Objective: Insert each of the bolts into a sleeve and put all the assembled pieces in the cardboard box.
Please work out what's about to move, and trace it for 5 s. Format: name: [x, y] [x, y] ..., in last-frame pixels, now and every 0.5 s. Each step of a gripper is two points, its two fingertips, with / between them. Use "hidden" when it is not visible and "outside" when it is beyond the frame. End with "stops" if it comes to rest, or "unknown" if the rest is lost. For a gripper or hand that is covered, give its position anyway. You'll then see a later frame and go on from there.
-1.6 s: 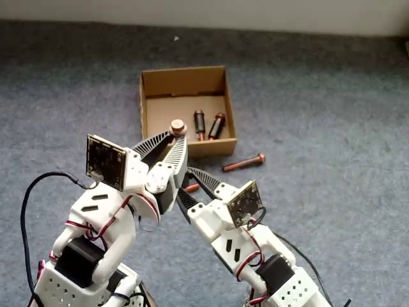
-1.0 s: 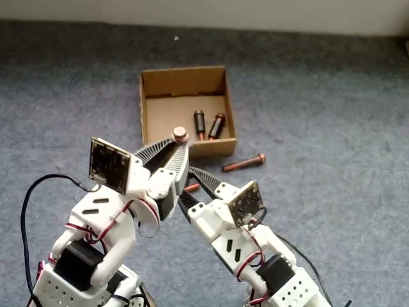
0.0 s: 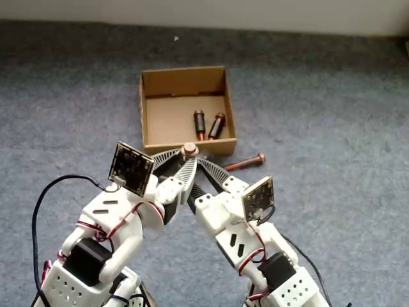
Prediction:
copper bolt: [190, 163] [206, 161] [221, 159] [231, 159] [231, 163] [231, 150] [216, 133] [207, 123] stops
black sleeve: [190, 165] [206, 160] [222, 155] [231, 154] [232, 157] [232, 144] [216, 128] [208, 117] stops
copper bolt with black sleeve: [200, 125] [200, 125] [200, 125] [200, 125] [200, 125] [200, 125] [200, 125] [200, 125] [191, 127] [171, 130] [167, 130]
left gripper: [182, 150]/[194, 157] [177, 151]/[193, 159] [171, 153]/[193, 160] [143, 151]/[151, 152] [98, 183]/[106, 184] [106, 191]/[113, 193] [106, 191]/[114, 193] [106, 191]/[114, 193] [103, 192]/[111, 193] [96, 193]/[104, 194] [95, 193]/[102, 194]
right gripper: [183, 167]/[197, 159] [197, 161]/[213, 155] [211, 155]/[229, 151] [220, 153]/[239, 150] [221, 157]/[239, 154] [221, 144]/[240, 141] [207, 128]/[224, 125] [199, 119]/[215, 115] [191, 133]/[207, 127] [169, 167]/[183, 157] [157, 183]/[169, 169]

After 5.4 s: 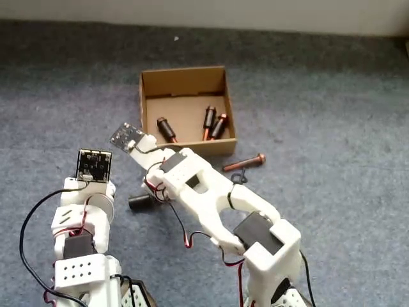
black sleeve: hidden hidden hidden hidden hidden hidden [226, 192] [270, 183] [290, 181] [300, 171] [316, 174]
left gripper: [95, 193]/[102, 194] [95, 193]/[102, 194] [95, 193]/[102, 194] [95, 193]/[102, 194] [95, 193]/[102, 194] [95, 193]/[102, 194] [95, 193]/[102, 194] [95, 193]/[103, 194] [100, 191]/[107, 192] [127, 176]/[134, 179] [181, 157]/[190, 163]
right gripper: [154, 184]/[162, 173] [158, 181]/[166, 170] [185, 198]/[193, 187] [195, 212]/[203, 201] [205, 226]/[213, 215] [214, 224]/[224, 214] [222, 198]/[235, 191] [263, 185]/[278, 186] [281, 182]/[298, 186] [291, 169]/[307, 174] [307, 172]/[323, 179]

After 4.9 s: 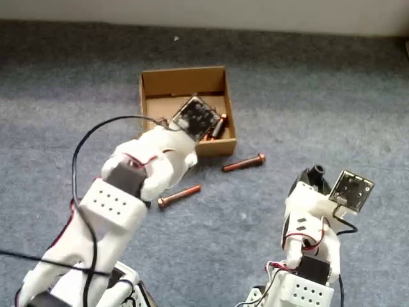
black sleeve: [316, 174] [317, 175] [317, 175] [317, 175] [317, 175] [317, 175] [317, 175] [317, 175] [313, 173] [276, 174] [218, 179]
copper bolt: [244, 163] [244, 163] hidden hidden hidden hidden hidden hidden hidden hidden [156, 152]
left gripper: [173, 159]/[180, 164] [214, 148]/[229, 160] [229, 152]/[243, 164] [242, 155]/[252, 168] [247, 158]/[252, 166] [247, 147]/[253, 154] [247, 136]/[253, 143] [217, 149]/[225, 156] [190, 160]/[199, 166] [169, 152]/[180, 157] [150, 139]/[162, 143]
right gripper: [307, 171]/[323, 178] [308, 172]/[324, 179] [308, 172]/[324, 179] [308, 172]/[324, 179] [308, 172]/[324, 179] [308, 172]/[324, 179] [308, 172]/[324, 179] [308, 172]/[324, 179] [304, 171]/[320, 178] [267, 173]/[283, 175] [210, 182]/[226, 177]

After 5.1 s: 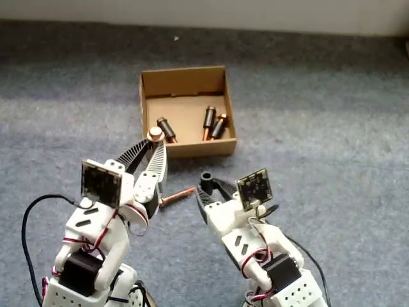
black sleeve: [206, 183] [178, 194] [178, 194] [183, 185] [183, 185] [183, 185] [184, 185] [189, 182] [196, 179] [204, 175] [213, 172]
copper bolt: [157, 151] [154, 149] [173, 157] [173, 159] [182, 164] [182, 164] [183, 165] [189, 171] [195, 177] [203, 177] [212, 174]
left gripper: [149, 139]/[162, 142] [143, 137]/[157, 138] [164, 146]/[178, 148] [164, 148]/[178, 150] [174, 153]/[188, 157] [175, 152]/[188, 156] [177, 154]/[189, 157] [179, 157]/[193, 163] [181, 161]/[197, 170] [164, 166]/[180, 174] [136, 172]/[148, 177]
right gripper: [198, 186]/[213, 179] [170, 198]/[185, 188] [170, 198]/[184, 187] [175, 189]/[189, 178] [175, 189]/[190, 179] [175, 189]/[189, 180] [175, 189]/[190, 179] [181, 184]/[196, 175] [188, 179]/[203, 170] [195, 175]/[212, 167] [204, 171]/[221, 166]

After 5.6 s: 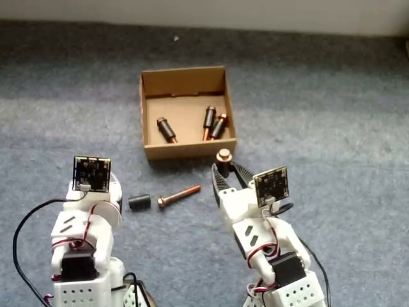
black sleeve: [224, 168] [233, 155] [239, 138] [235, 101] [215, 87] [202, 98] [194, 111] hidden hidden [197, 126] [197, 126]
copper bolt: [223, 171] [232, 159] [238, 143] [234, 105] [214, 93] [202, 104] [195, 116] hidden hidden [197, 129] [197, 129]
left gripper: [102, 178]/[111, 180] [100, 187]/[108, 189] [98, 194]/[106, 196] [98, 194]/[106, 196] [98, 194]/[106, 196] [98, 194]/[106, 196] [98, 194]/[106, 196] [98, 194]/[106, 196] [95, 195]/[102, 197] [85, 197]/[93, 198] [79, 198]/[87, 198]
right gripper: [214, 166]/[233, 164] [223, 154]/[243, 151] [228, 136]/[250, 133] [223, 98]/[246, 95] [206, 91]/[224, 87] [196, 105]/[212, 100] [190, 118]/[204, 114] [188, 123]/[207, 116] [180, 134]/[199, 126] [161, 166]/[178, 155] [139, 201]/[152, 187]

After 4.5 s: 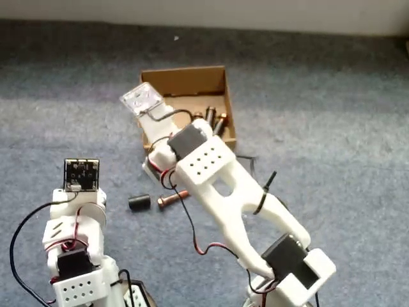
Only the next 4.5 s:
left gripper: [85, 197]/[93, 198] [79, 198]/[87, 198] [79, 198]/[87, 198] [42, 204]/[49, 201] [45, 206]/[53, 203] stops
right gripper: [161, 166]/[178, 155] [139, 201]/[152, 187] [134, 200]/[148, 185] [134, 199]/[147, 185] [130, 205]/[142, 189] [129, 211]/[139, 194] [129, 213]/[138, 195] [138, 214]/[146, 196] [135, 210]/[144, 193] [138, 207]/[145, 194]

